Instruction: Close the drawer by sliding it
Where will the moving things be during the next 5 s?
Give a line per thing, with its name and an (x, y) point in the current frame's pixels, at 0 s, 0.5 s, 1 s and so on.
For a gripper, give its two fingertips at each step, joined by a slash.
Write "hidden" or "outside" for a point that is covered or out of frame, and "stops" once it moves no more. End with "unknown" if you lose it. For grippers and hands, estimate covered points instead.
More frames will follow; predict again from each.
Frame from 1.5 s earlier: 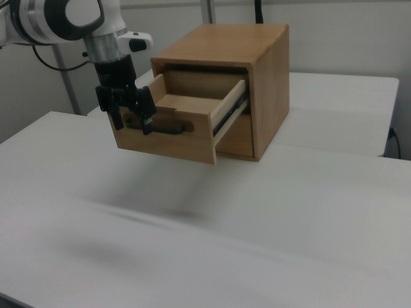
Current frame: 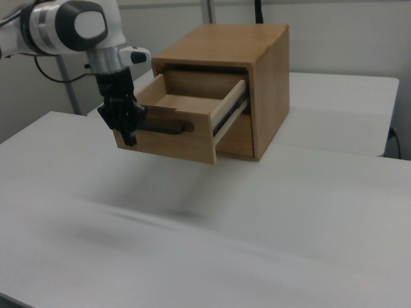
wooden drawer with black handle: (180, 116) (181, 115) (182, 114) (182, 114) (182, 114) (183, 113) (189, 107) (200, 94) (212, 81) (215, 79) (215, 79)
gripper: (134, 145)/(131, 145) (141, 143)/(138, 142) (141, 143)/(138, 142) (141, 143)/(138, 142) (143, 143)/(140, 143) (156, 135)/(153, 134) (165, 126)/(161, 126) (182, 106)/(179, 105) (194, 93)/(191, 92) (199, 93)/(195, 91) (175, 103)/(171, 102)

